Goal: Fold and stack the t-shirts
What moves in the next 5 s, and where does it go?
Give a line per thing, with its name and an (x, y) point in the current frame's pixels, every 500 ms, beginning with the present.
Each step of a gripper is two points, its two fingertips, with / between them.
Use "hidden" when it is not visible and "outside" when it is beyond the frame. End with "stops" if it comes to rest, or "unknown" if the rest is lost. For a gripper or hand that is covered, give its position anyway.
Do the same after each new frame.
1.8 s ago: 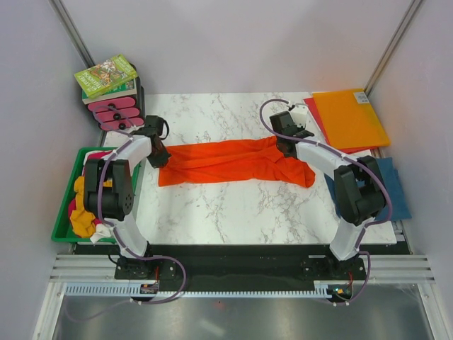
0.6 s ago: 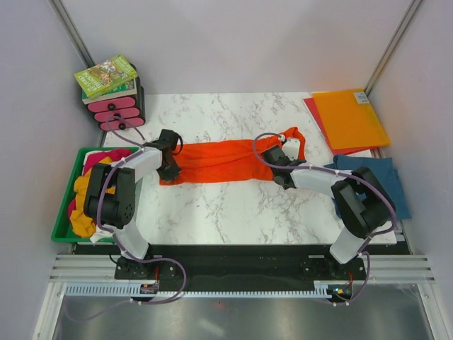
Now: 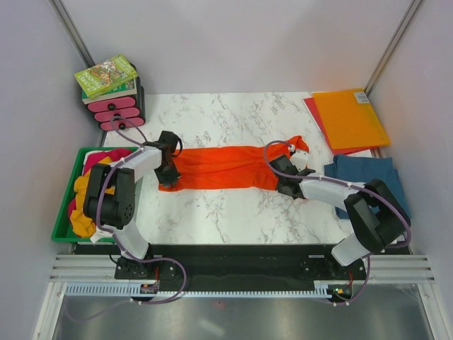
robot's left gripper: (171, 187)/(172, 186) (165, 192)/(169, 190) (169, 185)/(171, 184) (167, 175)/(169, 174) (169, 158)/(173, 156) (174, 183)/(181, 179) (179, 184)/(185, 180) stops
robot's right gripper: (285, 188)/(285, 188) (281, 192)/(283, 193) (271, 172)/(277, 173) (271, 174)/(276, 174) (272, 175)/(278, 176) (286, 170)/(287, 170) (278, 162)/(280, 162) (272, 151)/(279, 153) (270, 173)/(278, 174) (269, 172)/(274, 172) (274, 163)/(274, 163)

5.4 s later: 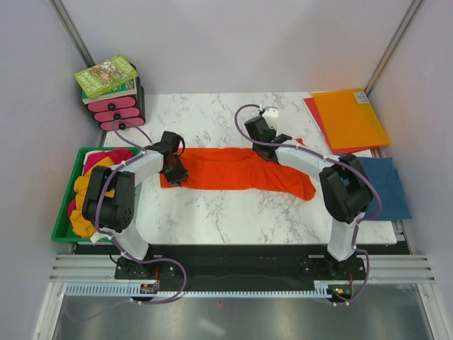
robot's left gripper: (180, 184)/(186, 181) (180, 183)/(187, 180) (180, 184)/(187, 180) (178, 184)/(184, 180) (171, 181)/(181, 175) (184, 158)/(191, 155) (184, 152)/(191, 149) (183, 156)/(188, 154) (180, 192)/(182, 190) (199, 217)/(203, 216) (190, 180)/(197, 177)
robot's right gripper: (263, 144)/(263, 144) (270, 141)/(276, 142) (276, 173)/(276, 173) (285, 169)/(285, 169) (282, 164)/(291, 168) (278, 184)/(278, 184) (286, 179)/(286, 179) (289, 168)/(289, 168) (281, 145)/(281, 145) (265, 129)/(267, 130) (244, 152)/(253, 152)

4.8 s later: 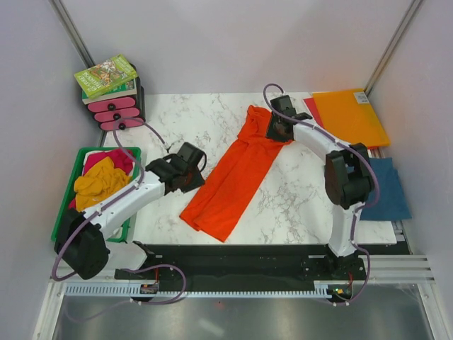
orange t-shirt: (239, 171) (239, 171) (242, 174) (248, 178) (255, 181) (257, 182) (252, 174) (248, 169) stops
robot's left gripper: (195, 186)/(201, 183) (182, 187)/(188, 184) (182, 196)/(188, 193) (188, 202)/(192, 200) (193, 201)/(198, 198) (198, 201)/(203, 199) (199, 203)/(204, 201) (197, 195)/(208, 192) (215, 222)/(225, 221) (220, 227)/(229, 226) (226, 233)/(228, 233)
robot's right gripper: (268, 137)/(274, 139) (235, 193)/(240, 192) (234, 204)/(239, 205) (266, 215)/(273, 215) (265, 134)/(265, 134) (268, 143)/(268, 143) (245, 130)/(245, 130) (239, 132)/(253, 134) (256, 155)/(271, 157) (272, 180)/(287, 182) (278, 191)/(292, 194)

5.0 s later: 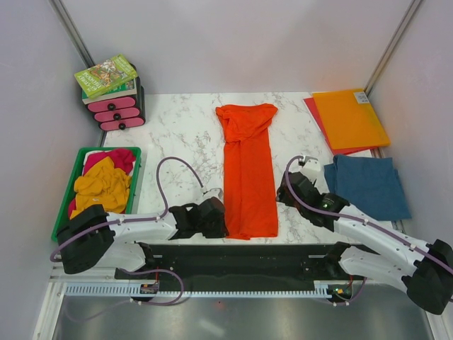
orange t-shirt: (248, 169) (248, 169) (248, 169) (248, 169) (248, 169) (247, 168) (247, 163) (247, 156) (247, 152) (247, 149) (246, 147)
robot's left gripper: (226, 233)/(228, 233) (224, 233)/(224, 233) (224, 233)/(224, 233) (224, 233)/(224, 233) (223, 233)/(223, 233) (221, 231)/(221, 231) (219, 215)/(219, 215) (217, 194)/(217, 194) (221, 166)/(221, 166) (223, 157)/(223, 157) (219, 153)/(225, 153)
robot's right gripper: (278, 191)/(292, 194) (273, 221)/(287, 223) (265, 231)/(277, 232) (273, 234)/(280, 235) (270, 233)/(276, 234) (274, 238)/(274, 238) (264, 217)/(264, 217) (276, 188)/(276, 188) (272, 168)/(272, 168) (271, 159)/(271, 159) (267, 157)/(271, 157)

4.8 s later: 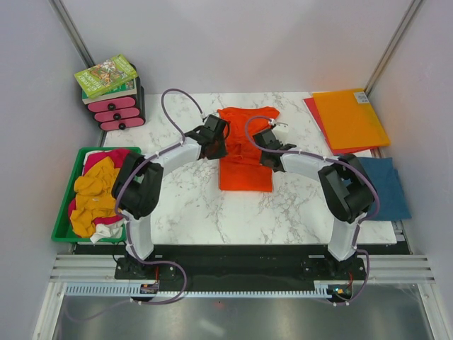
orange t-shirt: (246, 147) (246, 147) (246, 147) (246, 147) (246, 147) (246, 147) (247, 150) (252, 173) (255, 183) stops
robot's left gripper: (223, 155)/(223, 155) (214, 147)/(225, 145) (223, 178)/(223, 178) (225, 180)/(225, 180) (226, 182)/(226, 182) (225, 178)/(227, 178) (225, 183)/(226, 183) (215, 215)/(216, 214) (211, 221)/(219, 220) (221, 228)/(229, 228) (225, 229)/(225, 229)
robot's right gripper: (270, 160)/(270, 160) (264, 148)/(269, 149) (256, 167)/(256, 167) (251, 158)/(251, 158) (262, 142)/(262, 142) (257, 154)/(257, 154) (261, 180)/(261, 180) (271, 217)/(271, 217) (272, 207)/(278, 208) stops

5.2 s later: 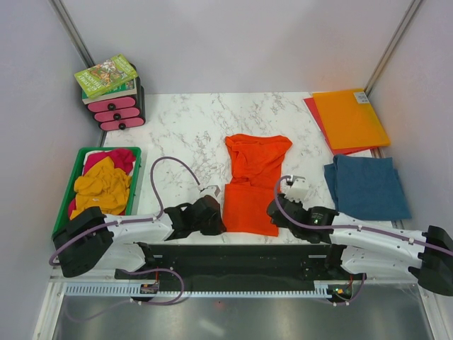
orange t-shirt: (255, 183) (255, 183) (255, 183) (255, 186) (256, 185) (257, 171) (256, 163) (256, 160) (256, 160) (256, 162) (256, 170)
robot's left gripper: (225, 229)/(225, 229) (225, 229)/(225, 229) (225, 229)/(225, 229) (224, 230)/(224, 230) (228, 225)/(228, 225) (229, 182)/(229, 182) (236, 141)/(236, 141) (238, 136)/(238, 136) (230, 131)/(237, 130) (239, 160)/(239, 160) (234, 177)/(234, 177)
robot's right gripper: (271, 213)/(278, 214) (274, 230)/(282, 230) (276, 236)/(277, 237) (277, 238)/(277, 238) (274, 229)/(274, 229) (288, 188)/(288, 188) (283, 141)/(283, 141) (281, 142)/(281, 142) (270, 134)/(273, 135) (264, 159)/(264, 159) (264, 172)/(264, 172)

